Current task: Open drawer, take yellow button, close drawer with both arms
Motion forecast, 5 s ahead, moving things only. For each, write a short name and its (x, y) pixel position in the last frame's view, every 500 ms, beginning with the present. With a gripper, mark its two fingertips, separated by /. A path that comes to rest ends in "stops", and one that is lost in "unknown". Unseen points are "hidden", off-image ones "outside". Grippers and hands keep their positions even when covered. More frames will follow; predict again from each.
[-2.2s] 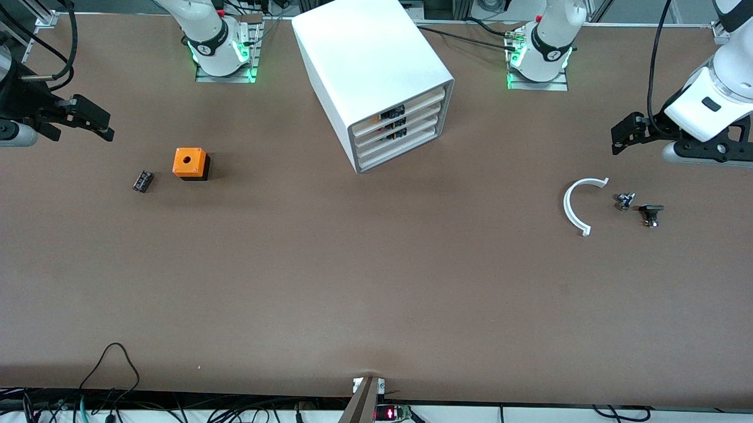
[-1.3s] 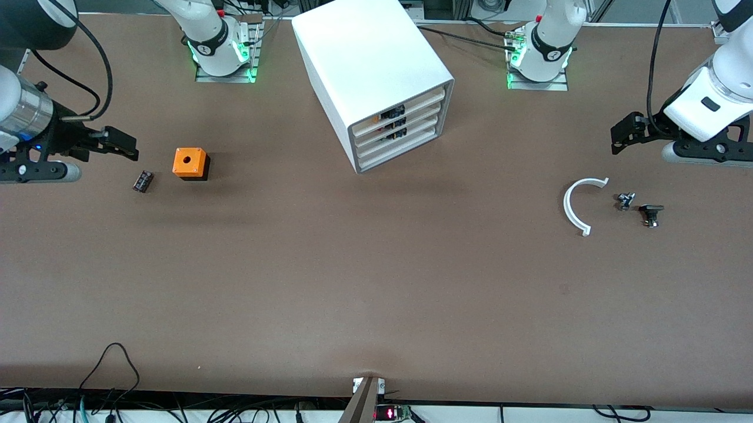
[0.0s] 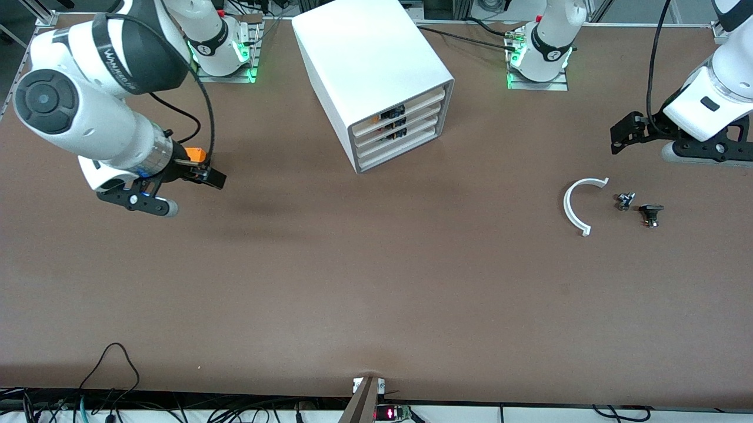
robot's left gripper: (614, 150)/(662, 153) (613, 150)/(662, 153) (613, 150)/(662, 153) (612, 150)/(660, 153) (611, 147)/(659, 151) (618, 143)/(666, 145) (542, 106)/(578, 119) (488, 116)/(505, 135) (441, 120)/(447, 141) (424, 104)/(427, 123) (413, 100)/(415, 110)
robot's right gripper: (180, 174)/(219, 185) (211, 172)/(249, 184) (236, 169)/(272, 184) (264, 172)/(300, 188) (278, 178)/(313, 195) (285, 180)/(320, 197) (293, 182)/(327, 199) (299, 183)/(333, 202) (313, 182)/(345, 203) (337, 173)/(366, 198) (344, 172)/(371, 199)

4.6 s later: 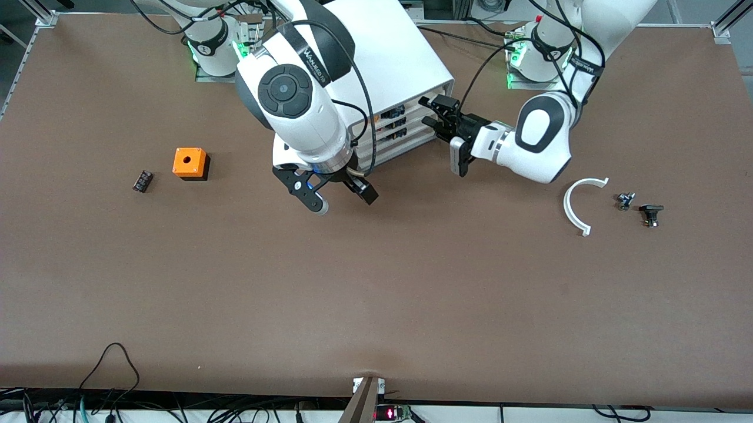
yellow push button with black body: (389, 114) (390, 115) (399, 128) (419, 160) (420, 161) (420, 161) (420, 161) (419, 161) (416, 159) (393, 165) (328, 185)
white drawer: (387, 92) (388, 93) (396, 106) (414, 135) stops
robot's left gripper: (421, 102)/(423, 120) (413, 103)/(414, 108) (425, 119)/(426, 122) (446, 155)/(448, 163) (484, 151)/(496, 173) (525, 154)/(551, 173) (554, 148)/(593, 163) (570, 148)/(612, 162) (570, 148)/(613, 162) (571, 148)/(614, 162) (576, 150)/(620, 163)
robot's right gripper: (340, 173)/(367, 198) (344, 172)/(371, 199) (349, 170)/(375, 197) (355, 168)/(381, 196) (381, 161)/(403, 190) (411, 157)/(425, 189) (419, 144)/(434, 175) (418, 146)/(431, 172) (419, 151)/(426, 164) (406, 154)/(415, 166) (335, 167)/(349, 177)

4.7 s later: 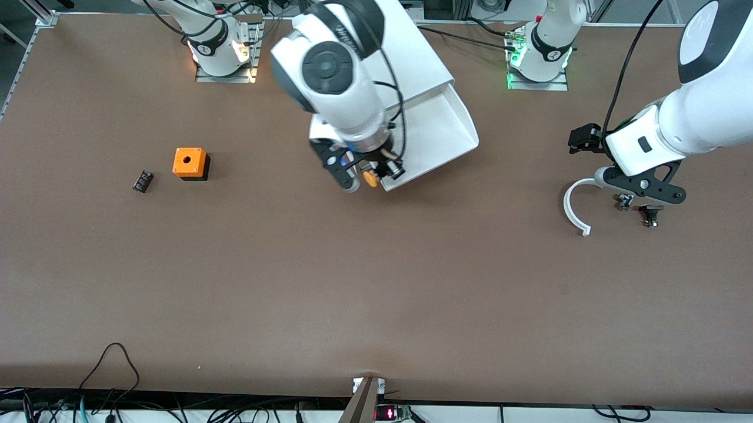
yellow push button with black body: (378, 172) (293, 194) (226, 217) (213, 228) (202, 240) stops
white drawer: (415, 136) (415, 136) (415, 136) (413, 133) (410, 130) (397, 111) (387, 92) stops
robot's left gripper: (573, 149)/(617, 162) (575, 150)/(619, 163) (530, 179)/(573, 181) (458, 201)/(494, 191) (431, 189)/(464, 176) (397, 155)/(430, 143) (384, 133)/(417, 123) (395, 136)/(428, 126) (474, 168)/(515, 164) (590, 160)/(639, 166) (621, 143)/(671, 147)
robot's right gripper: (383, 161)/(393, 174) (298, 178)/(313, 186) (221, 208)/(237, 210) (196, 230)/(211, 231) (191, 238)/(205, 238) (194, 238)/(207, 239) (192, 240)/(207, 241) (175, 247)/(206, 247) (147, 234)/(183, 232) (99, 199)/(139, 197) (82, 164)/(125, 162)

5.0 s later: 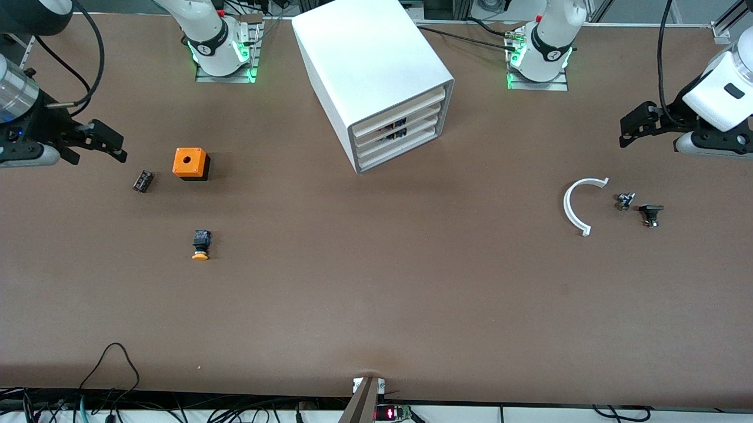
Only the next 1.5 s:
robot's right gripper: (80, 162)/(124, 160) (71, 137)/(118, 136) (64, 130)/(113, 132) unknown

